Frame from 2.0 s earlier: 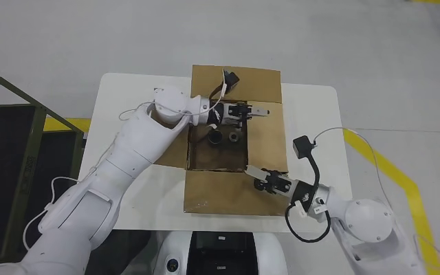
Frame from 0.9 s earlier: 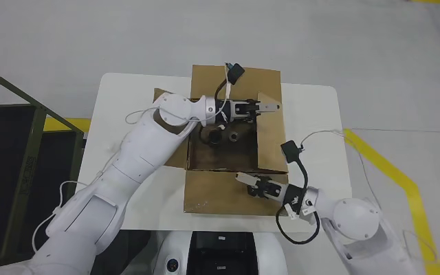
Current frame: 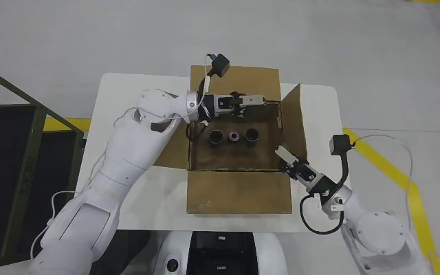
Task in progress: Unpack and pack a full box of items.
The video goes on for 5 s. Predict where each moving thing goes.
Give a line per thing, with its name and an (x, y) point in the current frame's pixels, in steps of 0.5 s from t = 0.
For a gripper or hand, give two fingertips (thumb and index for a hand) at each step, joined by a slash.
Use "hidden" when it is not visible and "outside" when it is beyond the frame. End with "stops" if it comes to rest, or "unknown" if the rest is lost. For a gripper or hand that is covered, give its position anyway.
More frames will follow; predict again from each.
robot's left gripper: (254, 106)/(263, 100) (230, 98)/(230, 88) (204, 94)/(200, 74) (175, 92)/(170, 69) (153, 91)/(143, 69) (145, 88)/(133, 64) stops
robot's right gripper: (277, 148)/(281, 158) (310, 135)/(311, 150) (310, 129)/(310, 148) (309, 129)/(310, 147) (307, 125)/(309, 143) (309, 115)/(313, 136) (293, 118)/(301, 140) (278, 117)/(289, 138) (269, 116)/(282, 136) (276, 105)/(294, 121) (245, 111)/(271, 119)

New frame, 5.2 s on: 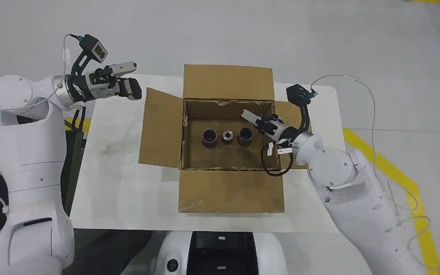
robot's right gripper: (241, 112)/(268, 121) (241, 112)/(268, 121) (241, 112)/(268, 121) (221, 124)/(256, 120) (222, 128)/(259, 121) (228, 128)/(258, 123) (228, 131)/(259, 128) (231, 130)/(258, 128) (232, 133)/(259, 131) (232, 135)/(258, 133) (235, 134)/(251, 133)

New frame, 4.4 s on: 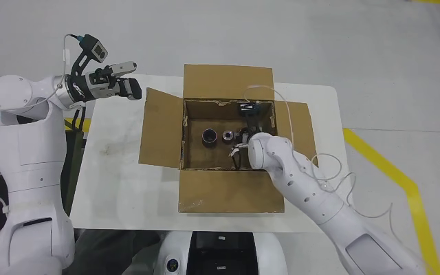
wide metal tube: (244, 136) (244, 134) (244, 131) (250, 124) (261, 116) (283, 118) (321, 124) (333, 126) (338, 127) (342, 128) (345, 127)
robot's right gripper: (232, 135)/(259, 133) (235, 135)/(252, 133) (236, 130)/(252, 129) (239, 123)/(256, 122) (246, 113)/(264, 112) (268, 116)/(285, 113) (310, 118)/(326, 120) (324, 120)/(340, 124) (324, 120)/(339, 125) (333, 120)/(348, 125) (339, 120)/(354, 126)

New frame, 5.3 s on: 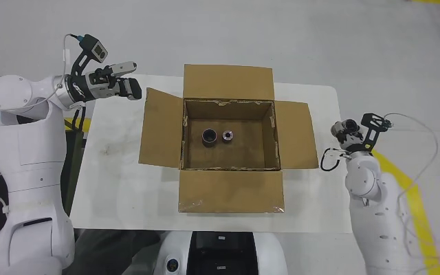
wide metal tube: (344, 129) (338, 133) (335, 136) (331, 138) stops
robot's right gripper: (337, 122)/(351, 128) (330, 127)/(344, 133) (323, 132)/(338, 137) (319, 134)/(337, 139) (323, 129)/(357, 141) (346, 116)/(385, 130) (320, 124)/(367, 127) (280, 132)/(325, 118) (252, 138)/(288, 114) (235, 145)/(266, 118) (235, 144)/(266, 118)

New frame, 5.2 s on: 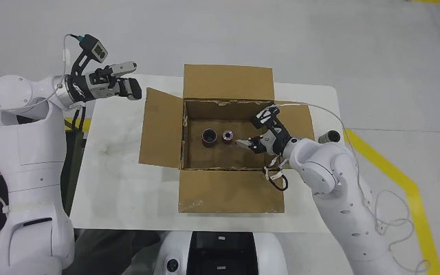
narrow metal cylinder: (228, 137) (228, 137) (228, 137) (228, 137) (228, 137) (228, 136) (226, 134) (233, 132) (251, 132) (269, 139) (269, 139)
robot's right gripper: (235, 144)/(266, 118) (222, 150)/(245, 116) (219, 149)/(239, 117) (220, 152)/(238, 120) (219, 154)/(234, 124) (223, 140)/(226, 134) (226, 140)/(229, 133) (228, 137)/(232, 130) (244, 135)/(250, 128) (263, 141)/(269, 135) (262, 141)/(269, 135)

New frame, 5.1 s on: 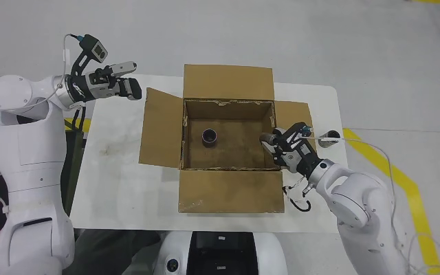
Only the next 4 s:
narrow metal cylinder: (269, 139) (300, 142) (331, 144) (330, 151) (328, 155) stops
robot's right gripper: (262, 141)/(269, 135) (292, 143)/(299, 138) (325, 144)/(332, 142) (327, 151)/(333, 150) (322, 152)/(329, 152) (321, 151)/(328, 152) (321, 152)/(328, 153) (314, 151)/(334, 154) (322, 149)/(346, 152)

